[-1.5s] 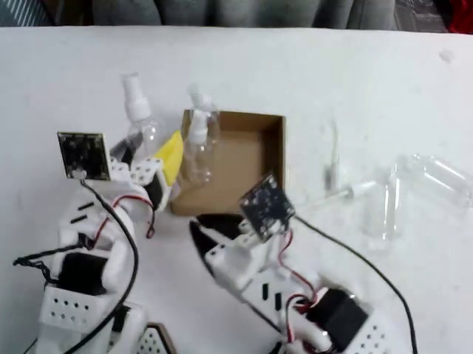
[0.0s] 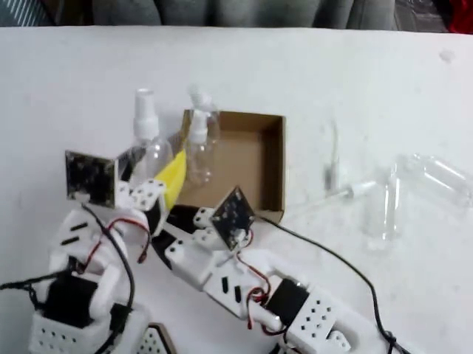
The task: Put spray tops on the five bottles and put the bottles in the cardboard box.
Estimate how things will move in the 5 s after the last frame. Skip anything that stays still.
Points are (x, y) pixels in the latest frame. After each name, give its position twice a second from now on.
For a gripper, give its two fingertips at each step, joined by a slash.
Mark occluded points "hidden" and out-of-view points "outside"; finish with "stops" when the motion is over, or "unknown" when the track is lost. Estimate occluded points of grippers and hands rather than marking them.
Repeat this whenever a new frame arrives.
clear bottle with spray top: (151, 146) (146, 157) (143, 165) (156, 159) (169, 152) (178, 150) (181, 154) (184, 157) (188, 159) stops
left gripper: (144, 147)/(184, 150) (132, 153)/(182, 156) (128, 159)/(180, 162) (143, 154)/(191, 157) (157, 149)/(203, 151) (167, 146)/(209, 149) (167, 148)/(210, 152) (169, 150)/(212, 154) (174, 158)/(213, 162) (177, 159)/(214, 165) (175, 156)/(215, 159)
right gripper: (146, 231)/(164, 208) (146, 234)/(164, 211) (149, 229)/(167, 207) (184, 226)/(197, 211) (218, 222)/(227, 215) (239, 220)/(245, 218) stops

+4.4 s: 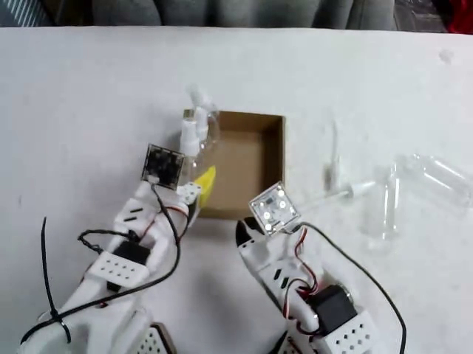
clear bottle with spray top: (191, 160) (188, 161) (188, 160) (188, 167) (190, 171) (194, 176) (195, 177) stops
left gripper: (177, 160)/(214, 166) (175, 156)/(215, 159) (174, 156)/(215, 159) (175, 163)/(213, 168) (176, 168)/(218, 177) (179, 170)/(230, 186) (181, 171)/(234, 188) (183, 171)/(237, 190) (183, 170)/(237, 190) (177, 176)/(234, 198) (162, 194)/(220, 214)

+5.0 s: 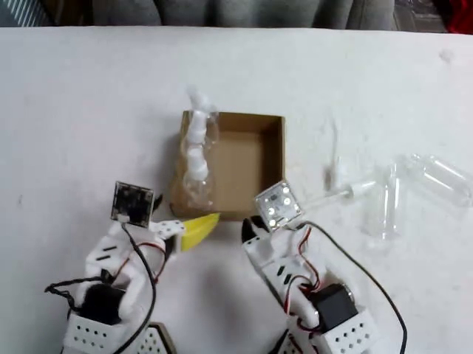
left gripper: (162, 194)/(220, 214) (138, 202)/(174, 214) (114, 211)/(129, 213) (109, 214)/(120, 215) (108, 216)/(119, 217) (97, 215)/(108, 216) (80, 212)/(90, 212) (62, 209)/(72, 209) outside outside outside
right gripper: (245, 218)/(252, 216) (287, 211)/(295, 208) (328, 204)/(337, 201) (333, 188)/(347, 186) (329, 171)/(349, 169) (326, 161)/(345, 159) (324, 156)/(338, 153) (321, 151)/(331, 148) (198, 258)/(203, 250) (181, 292)/(182, 284) (191, 291)/(196, 229)

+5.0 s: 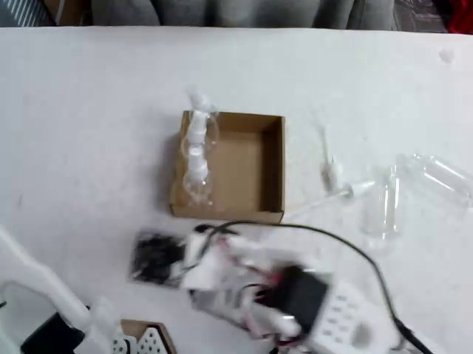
white spray top with tube: (330, 161) (330, 161) (330, 161) (330, 161) hidden hidden hidden hidden hidden hidden (163, 280)
left gripper: outside outside (9, 194)/(18, 192) (41, 203)/(50, 201) (49, 205)/(58, 203) (49, 206)/(58, 204) (39, 211)/(48, 208) (27, 216)/(36, 213) (23, 217)/(32, 215) (24, 216)/(33, 214) (37, 222)/(46, 222)
right gripper: (191, 291)/(196, 229) (272, 220)/(293, 192) (324, 190)/(351, 180) (327, 171)/(356, 170) (323, 172)/(351, 169) (329, 171)/(345, 171) (284, 200)/(296, 196) (226, 236)/(235, 228) (214, 251)/(227, 239) (233, 250)/(253, 236) (261, 248)/(287, 232)

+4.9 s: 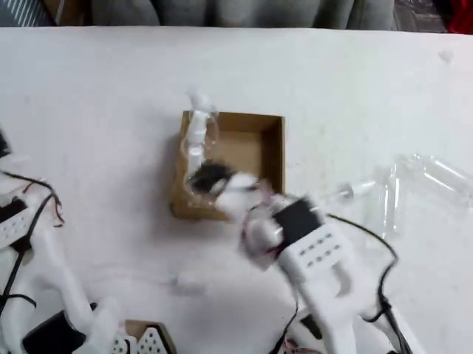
left gripper: (24, 215)/(34, 213) (89, 251)/(93, 256) (154, 286)/(152, 299) (177, 285)/(181, 315) (180, 274)/(186, 307) (182, 272)/(184, 303) (185, 275)/(183, 291) (142, 258)/(151, 268) (90, 245)/(103, 249) (89, 244)/(103, 247) (94, 246)/(109, 248)
right gripper: (248, 250)/(273, 233) (316, 240)/(342, 226) (385, 230)/(411, 219) (399, 228)/(424, 218) (399, 228)/(424, 218) (397, 229)/(422, 219) (395, 231)/(421, 221) (394, 232)/(419, 223) (355, 212)/(383, 212) (343, 197)/(371, 202) (345, 188)/(371, 200)

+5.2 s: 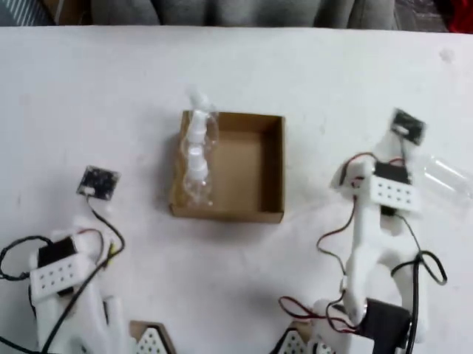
white spray top with tube: (343, 195) (343, 195) (344, 197) (345, 199) hidden hidden hidden hidden hidden (170, 260) (166, 263)
left gripper: (96, 246)/(112, 249) (98, 246)/(114, 248) (99, 244)/(115, 245) (100, 243)/(117, 242) (99, 240)/(115, 240) (96, 237)/(113, 237) (94, 234)/(111, 234) stops
right gripper: (347, 184)/(372, 201) (356, 181)/(374, 204) (355, 182)/(369, 202) (354, 183)/(364, 199) (350, 175)/(360, 186) (345, 165)/(357, 171) (340, 155)/(354, 156) (276, 186)/(289, 182) (197, 228)/(208, 218) (151, 253)/(165, 235) (191, 235)/(216, 213)

